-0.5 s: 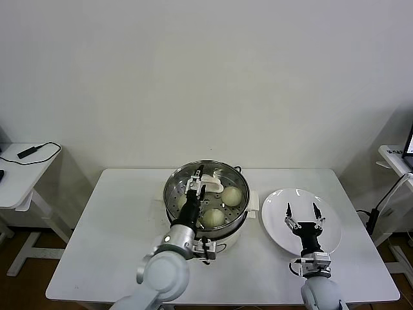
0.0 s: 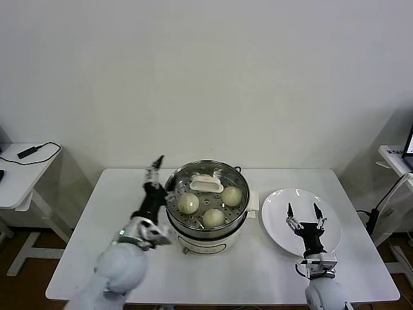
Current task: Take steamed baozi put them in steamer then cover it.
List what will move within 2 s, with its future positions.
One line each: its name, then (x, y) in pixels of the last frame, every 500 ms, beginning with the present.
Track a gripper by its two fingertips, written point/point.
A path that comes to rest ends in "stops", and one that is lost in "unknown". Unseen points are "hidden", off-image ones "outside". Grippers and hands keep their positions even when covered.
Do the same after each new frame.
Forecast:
robot's left gripper: (170, 156)/(181, 177) (125, 167)/(149, 179) (117, 179)/(143, 187) (112, 185)/(138, 192) unknown
robot's right gripper: (316, 202)/(291, 202) (312, 209)/(287, 208) (311, 213)/(287, 212) (311, 215)/(286, 215) unknown

